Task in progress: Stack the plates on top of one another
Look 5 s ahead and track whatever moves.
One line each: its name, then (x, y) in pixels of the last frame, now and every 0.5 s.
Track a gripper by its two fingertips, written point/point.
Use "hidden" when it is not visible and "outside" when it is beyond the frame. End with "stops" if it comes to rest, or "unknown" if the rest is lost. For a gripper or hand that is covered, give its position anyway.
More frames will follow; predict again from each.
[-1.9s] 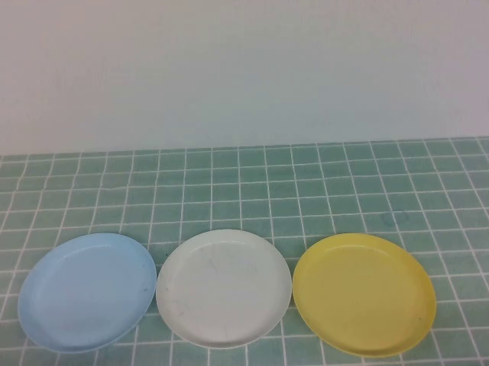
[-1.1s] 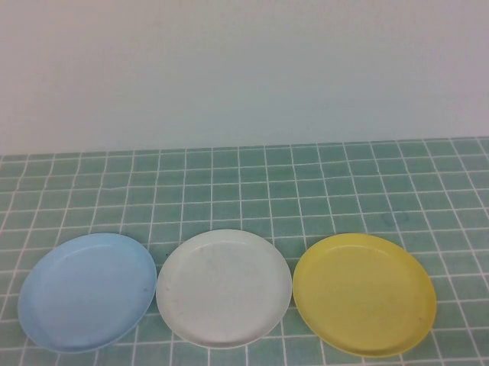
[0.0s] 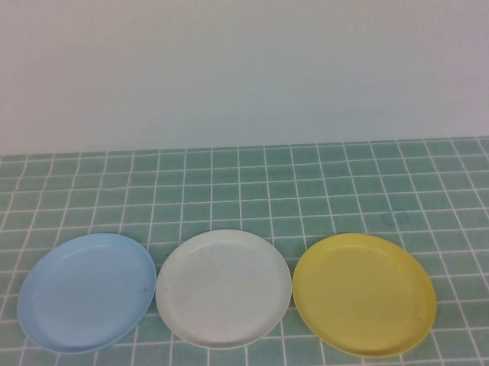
light blue plate: (87, 293) (87, 293) (87, 293) (87, 292) (88, 291) (88, 289) (84, 276) (77, 247) (140, 204) (233, 265) (228, 279)
robot's left gripper: outside outside outside outside/(33, 265) (14, 300)/(40, 295) (21, 305)/(27, 304) (15, 294)/(18, 294) (7, 245)/(8, 245) (69, 208)/(69, 208) (168, 229)/(170, 229) (166, 236)/(166, 236)

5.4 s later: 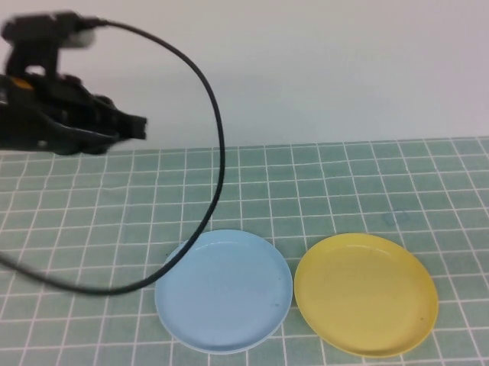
yellow plate: (366, 294) (366, 294) (366, 294) (376, 316) (375, 266) (343, 223) (227, 275) (224, 284) (222, 289) stops
robot's left gripper: (131, 135)/(132, 135) (5, 103)/(5, 103) outside outside outside outside outside outside outside outside outside
robot's right gripper: outside (457, 282)/(478, 277) (429, 294)/(449, 289) (431, 306)/(437, 305) (433, 268)/(433, 268) (391, 174)/(392, 174) (272, 227)/(273, 226) (271, 242)/(272, 242) (269, 244)/(281, 236) (313, 111)/(314, 111) (339, 90)/(339, 90)

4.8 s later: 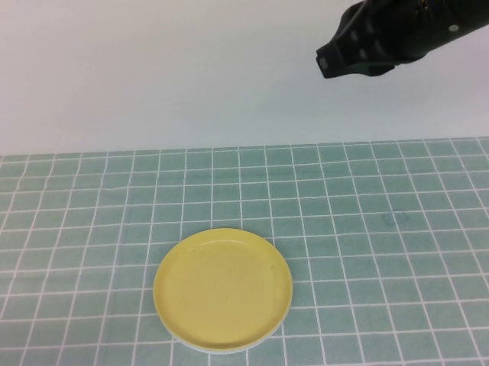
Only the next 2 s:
robot's right gripper: (325, 67)/(325, 67) (412, 116)/(412, 116) (481, 150)/(481, 150) outside outside

